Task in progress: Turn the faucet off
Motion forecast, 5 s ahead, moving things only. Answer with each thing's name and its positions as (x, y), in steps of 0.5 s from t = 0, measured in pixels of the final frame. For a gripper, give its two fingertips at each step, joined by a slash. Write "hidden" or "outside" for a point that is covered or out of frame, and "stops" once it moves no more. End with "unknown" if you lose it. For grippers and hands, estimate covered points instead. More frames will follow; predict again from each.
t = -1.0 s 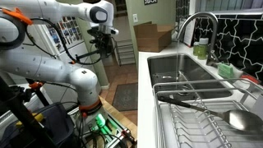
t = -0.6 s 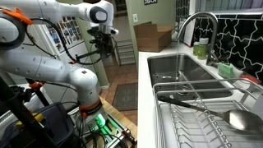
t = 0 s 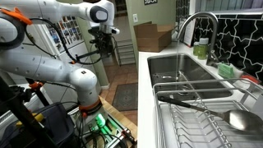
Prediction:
gripper: (108, 57)/(103, 53) (122, 51)/(119, 46) (136, 44)/(133, 38) (138, 44)/(135, 38) (139, 45)/(136, 38) (157, 43)/(155, 36) (186, 41)/(184, 31) (190, 40)/(188, 30) (204, 44)/(201, 35) (216, 52)/(209, 45) (219, 52)/(209, 46)

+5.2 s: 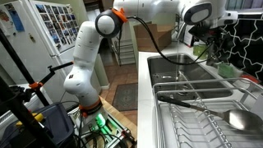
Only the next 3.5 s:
gripper: (219, 52)/(208, 46) (217, 54)/(206, 48) (214, 54)/(203, 48) (212, 53)/(201, 47) (212, 53)/(201, 47) (215, 52)/(203, 46) (199, 50)/(191, 40) (180, 43)/(179, 32)

